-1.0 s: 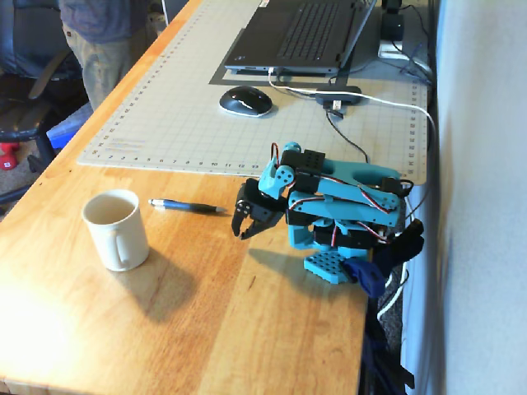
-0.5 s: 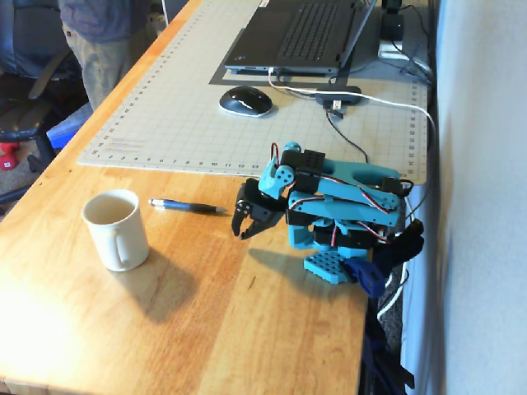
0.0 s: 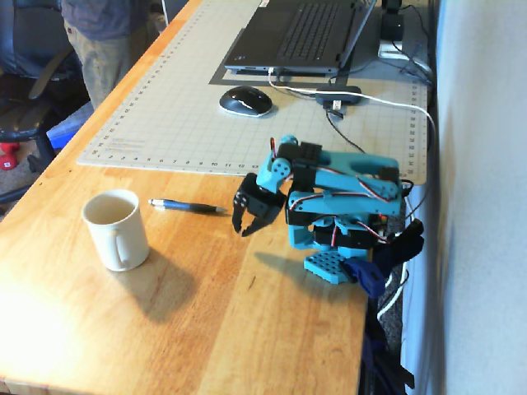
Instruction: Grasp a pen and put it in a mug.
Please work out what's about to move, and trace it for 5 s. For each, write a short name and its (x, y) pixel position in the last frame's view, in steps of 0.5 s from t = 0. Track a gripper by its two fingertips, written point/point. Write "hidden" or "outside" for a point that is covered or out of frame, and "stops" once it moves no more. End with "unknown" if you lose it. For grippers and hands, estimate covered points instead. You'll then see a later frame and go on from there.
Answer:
blue and black pen: (188, 207) (188, 207) (188, 207) (188, 207) (182, 212) (179, 211) (164, 176) (142, 122) (126, 129) (121, 144) (123, 160)
black robot gripper: (238, 232)/(243, 235) (201, 197)/(208, 217) (189, 181)/(186, 201) (184, 201)/(185, 218) (184, 210)/(185, 220) (182, 211)/(183, 218) (169, 176)/(170, 184) (150, 121)/(150, 129) (129, 122)/(127, 122) (119, 134)/(117, 132) (118, 146)/(116, 144)

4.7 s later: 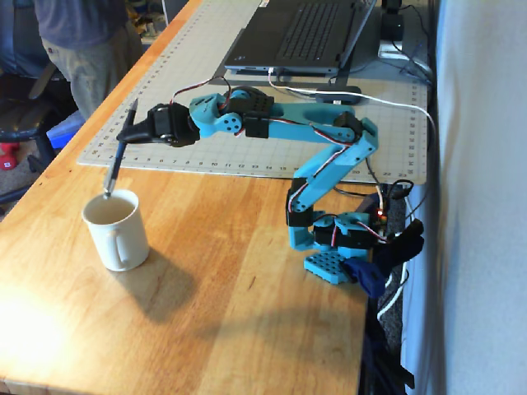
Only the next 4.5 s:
blue and black pen: (121, 149) (124, 168) (126, 186) (128, 205) (104, 225) (105, 223) stops
black robot gripper: (119, 139)/(117, 137) (117, 151)/(115, 148) (116, 163)/(114, 160) (114, 175)/(112, 172) (109, 151)/(110, 147) (146, 177)/(154, 179) (183, 204)/(198, 211) (213, 225)/(233, 236) (232, 231)/(241, 236) (238, 234)/(243, 237)

